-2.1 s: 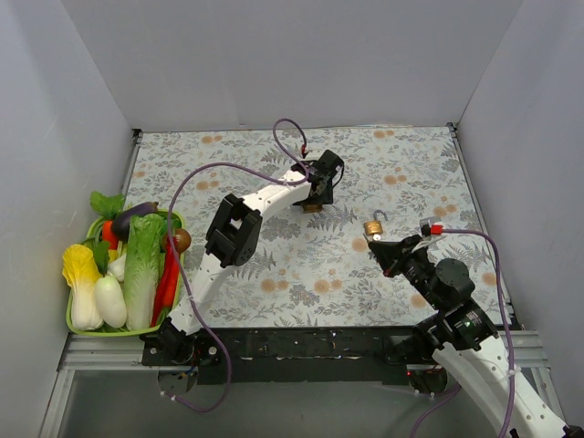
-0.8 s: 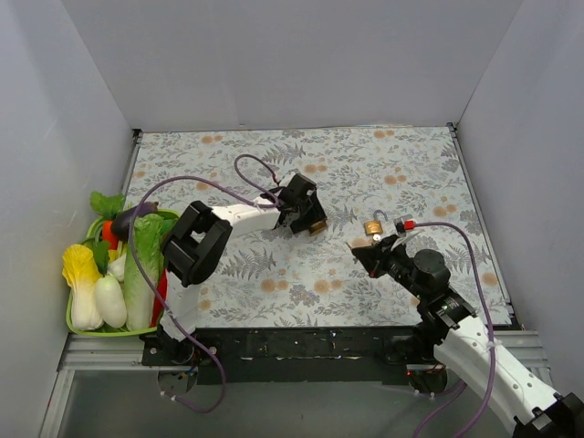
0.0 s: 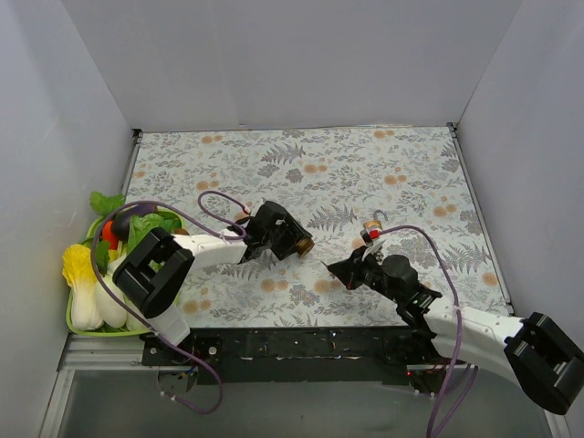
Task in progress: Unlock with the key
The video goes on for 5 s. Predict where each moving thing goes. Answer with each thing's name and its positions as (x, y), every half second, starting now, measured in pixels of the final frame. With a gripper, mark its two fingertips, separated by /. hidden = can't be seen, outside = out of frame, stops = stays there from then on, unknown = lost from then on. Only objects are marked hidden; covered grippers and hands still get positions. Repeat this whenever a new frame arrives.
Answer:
robot's right gripper: (329, 265)/(329, 265) (325, 261)/(325, 261) (322, 261)/(322, 261) (321, 260)/(321, 260) (322, 258)/(322, 258) (323, 256)/(323, 256) (324, 255)/(324, 255) (324, 255)/(324, 255) (325, 255)/(325, 255) stops

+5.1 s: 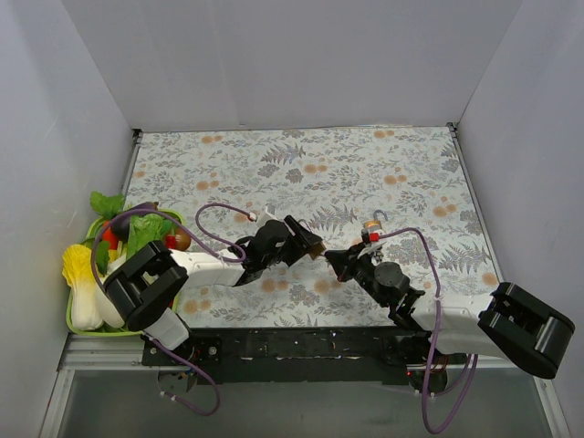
brass padlock: (312, 245) (311, 251) (286, 254) (286, 252) (286, 249) (286, 249) hidden hidden hidden (286, 249) (286, 249)
small keys on a ring: (325, 256) (324, 260) (328, 263) (333, 265) (333, 259) (322, 250) (317, 259) (320, 264) (318, 264) (314, 271) (307, 285)
robot's left gripper: (311, 249)/(321, 240) (309, 255)/(320, 246) (280, 257)/(292, 246) (275, 258)/(293, 242) (270, 239)/(294, 222) (297, 237)/(309, 245) (314, 259)/(316, 266) (314, 264)/(314, 264) (312, 264)/(312, 264) (307, 273)/(307, 273) (299, 287)/(299, 287)
robot's right gripper: (327, 251)/(327, 251) (326, 255)/(326, 255) (331, 253)/(331, 253) (336, 256)/(336, 256) (336, 250)/(336, 250) (324, 240)/(324, 240) (315, 245)/(315, 245) (314, 244)/(314, 244) (316, 246)/(316, 246) (317, 260)/(320, 253) (315, 272)/(317, 259)

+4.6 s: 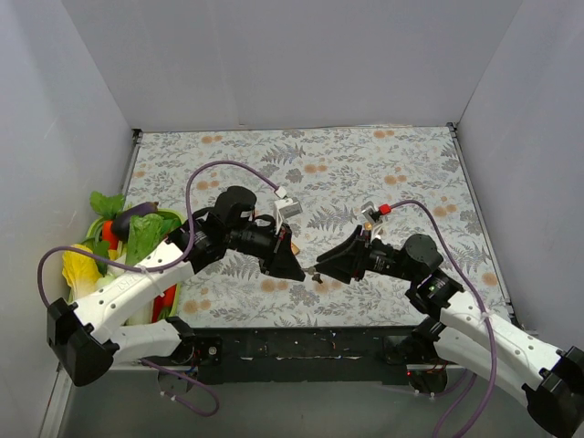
small keys on a ring: (313, 274) (306, 285) (304, 286) (303, 287) (304, 288) (304, 289) (307, 291) (320, 266) (341, 253) (354, 253) (364, 255)
robot's left gripper: (306, 278)/(306, 278) (299, 288)/(299, 288) (299, 290)/(299, 290) (299, 290)/(299, 290) (299, 290)/(299, 290) (299, 290)/(299, 290) (297, 273)/(305, 287) (277, 250)/(298, 257) (265, 253)/(293, 239) (270, 258)/(295, 241) (278, 254)/(302, 238)
robot's right gripper: (315, 266)/(317, 258) (313, 276)/(315, 261) (305, 286)/(305, 272) (302, 287)/(301, 278) (301, 285)/(301, 281) (301, 284)/(301, 283) (303, 283)/(303, 283) (320, 263)/(320, 263) (340, 249)/(340, 249) (357, 248)/(357, 248) (366, 251)/(366, 251)

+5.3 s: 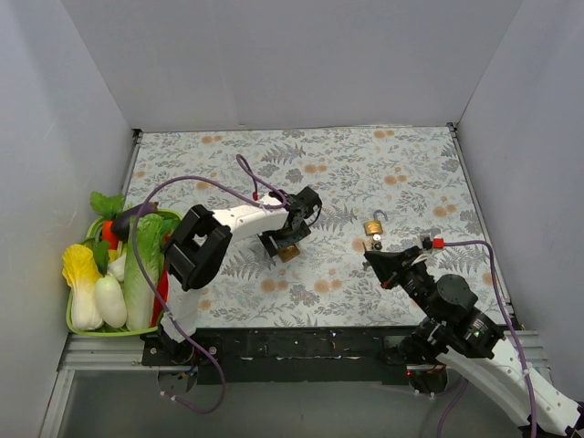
brass padlock: (286, 249) (288, 250) (292, 251) (289, 239) (287, 233) (285, 235) (284, 236) (282, 236) stops
small keys on a ring: (365, 255) (362, 255) (356, 255) (329, 266) (319, 271) (309, 266) (300, 262) (297, 259) (295, 258) stops
robot's left gripper: (276, 253)/(296, 240) (279, 251)/(293, 244) (286, 253)/(300, 244) (286, 242)/(298, 231) (284, 236)/(295, 224) (282, 241)/(292, 229) (281, 240)/(291, 228) (279, 241)/(289, 229) stops
robot's right gripper: (366, 252)/(366, 252) (366, 253)/(366, 253) (357, 254)/(357, 254) (330, 263)/(330, 263) (318, 268)/(318, 268) (309, 262)/(309, 262) (299, 258)/(299, 258) (297, 255)/(297, 255) (295, 255)/(295, 255) stops

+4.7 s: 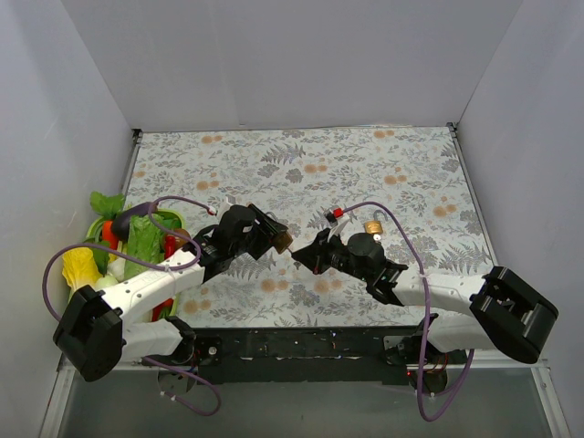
brass padlock: (279, 235) (278, 234) (278, 233) (280, 233) (283, 234) (285, 234) (286, 234) (287, 235) (287, 238) (288, 242) (287, 245)
robot's left gripper: (277, 241)/(286, 229) (276, 240)/(286, 228) (276, 239)/(285, 227) (277, 239)/(287, 227) (282, 241)/(292, 229) (284, 240)/(294, 229) (285, 239)/(295, 228) (284, 240)/(294, 229) (284, 244)/(295, 233) stops

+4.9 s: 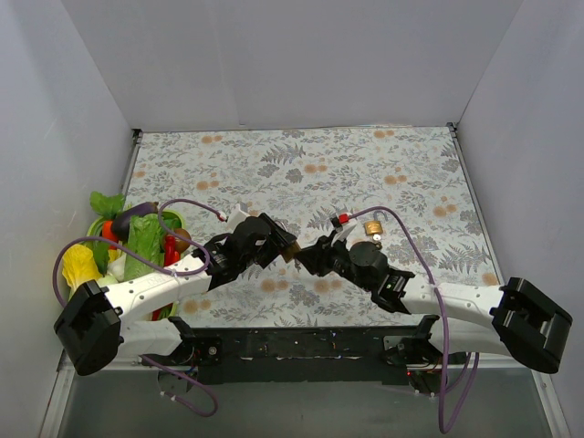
brass padlock: (287, 245) (287, 245) (286, 244) (286, 243) (288, 239) (291, 236) (294, 233) (299, 225) (299, 224) (295, 227) (294, 230)
small keys on a ring: (296, 260) (296, 262) (295, 261) (295, 260) (297, 257) (300, 256) (303, 254) stops
robot's left gripper: (283, 248)/(294, 238) (283, 248)/(294, 237) (282, 249)/(294, 238) (283, 247)/(294, 236) (286, 243)/(296, 233) (288, 241)/(298, 231) (292, 238)/(301, 228) (298, 231)/(305, 222) (300, 230)/(307, 221) (293, 232)/(302, 221) (290, 239)/(300, 228)
robot's right gripper: (295, 253)/(302, 250) (297, 260)/(302, 257) (298, 259)/(298, 259) (298, 256)/(298, 256) (301, 253)/(301, 253) (302, 252)/(302, 252) (306, 251)/(306, 251) (309, 246)/(309, 246) (312, 244)/(312, 244) (312, 245)/(323, 242) (302, 245)/(315, 239)

